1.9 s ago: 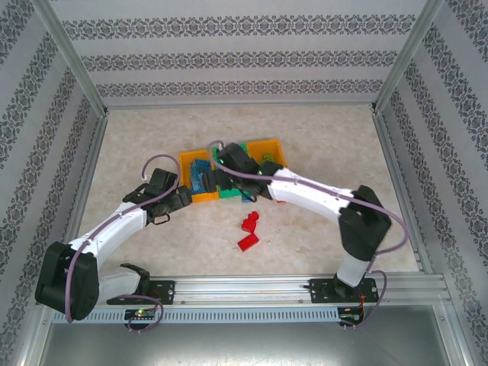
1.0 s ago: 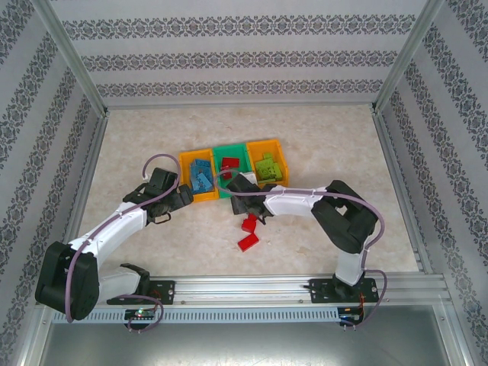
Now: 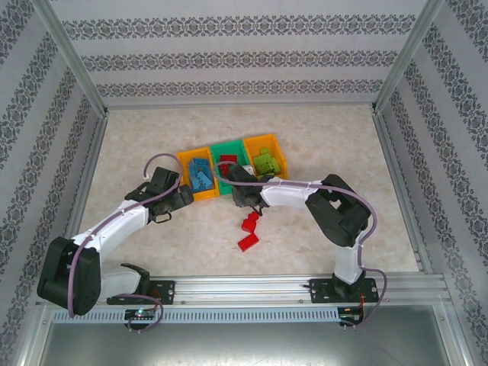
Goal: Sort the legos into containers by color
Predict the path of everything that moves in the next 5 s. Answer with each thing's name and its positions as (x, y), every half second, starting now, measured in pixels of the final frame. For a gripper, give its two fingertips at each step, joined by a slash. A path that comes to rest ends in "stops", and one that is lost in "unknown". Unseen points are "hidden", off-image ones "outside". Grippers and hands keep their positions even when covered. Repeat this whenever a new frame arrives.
small red square lego: hidden (281, 197) (281, 197) (281, 197) hidden hidden hidden hidden hidden (226, 177) hidden
robot's left gripper: (161, 206)/(185, 196) (157, 203)/(182, 192) (157, 204)/(181, 193) (157, 205)/(182, 194) (179, 202)/(205, 200) (197, 196)/(223, 197) (196, 195)/(222, 196) (191, 193)/(218, 194) (188, 191)/(215, 191) (190, 192)/(217, 192) (224, 202)/(246, 213)
robot's right gripper: (241, 197)/(249, 195) (216, 185)/(225, 183) (192, 158)/(199, 158) (184, 158)/(203, 158) (227, 166)/(252, 165) (280, 192)/(304, 194) (275, 199)/(293, 199) (266, 195)/(274, 194) (235, 157)/(244, 157) (225, 150)/(240, 151) (243, 154)/(265, 157)

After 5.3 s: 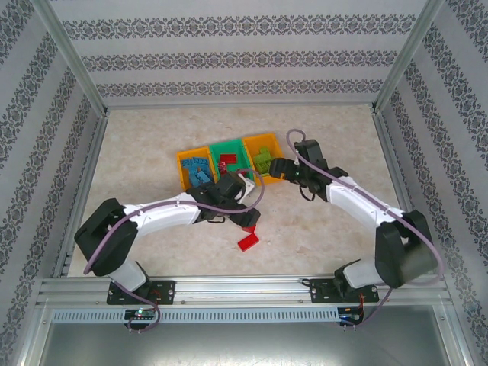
robot's left gripper: (237, 203)/(255, 216) (245, 207)/(260, 219) (248, 208)/(260, 219) (249, 210)/(258, 218) (253, 214)/(257, 217) (249, 190)/(254, 193) (227, 160)/(233, 161) (219, 159)/(240, 160) (207, 162)/(232, 161) (198, 172)/(222, 167) (193, 176)/(217, 171)
robot's right gripper: (274, 167)/(296, 172) (298, 173)/(321, 182) (301, 180)/(324, 189) (304, 180)/(327, 190) (304, 180)/(327, 190) (299, 186)/(321, 195) (274, 199)/(298, 201) (257, 209)/(279, 203) (243, 225)/(259, 213) (241, 231)/(252, 219) (243, 223)/(249, 217)

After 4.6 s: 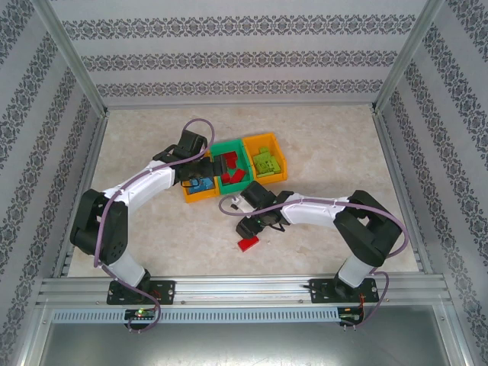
red rectangular lego brick: (248, 242) (248, 242) (248, 242) (248, 242) (248, 242) hidden hidden hidden hidden (226, 157) (226, 157)
robot's left gripper: (197, 172)/(221, 167) (191, 177)/(215, 172) (183, 186)/(208, 181) (213, 205)/(236, 215) (238, 230)/(254, 248) (247, 233)/(253, 240) (231, 157)/(239, 160) (224, 152)/(234, 152) (203, 150)/(229, 148) (147, 174)/(175, 172) (138, 177)/(165, 176)
robot's right gripper: (242, 231)/(252, 221) (241, 215)/(247, 210) (228, 158)/(235, 156) (223, 153)/(238, 152) (242, 148)/(261, 148) (278, 158)/(304, 162) (302, 171)/(328, 178) (304, 173)/(330, 178) (317, 173)/(345, 176) (318, 173)/(345, 175) (316, 166)/(342, 167)

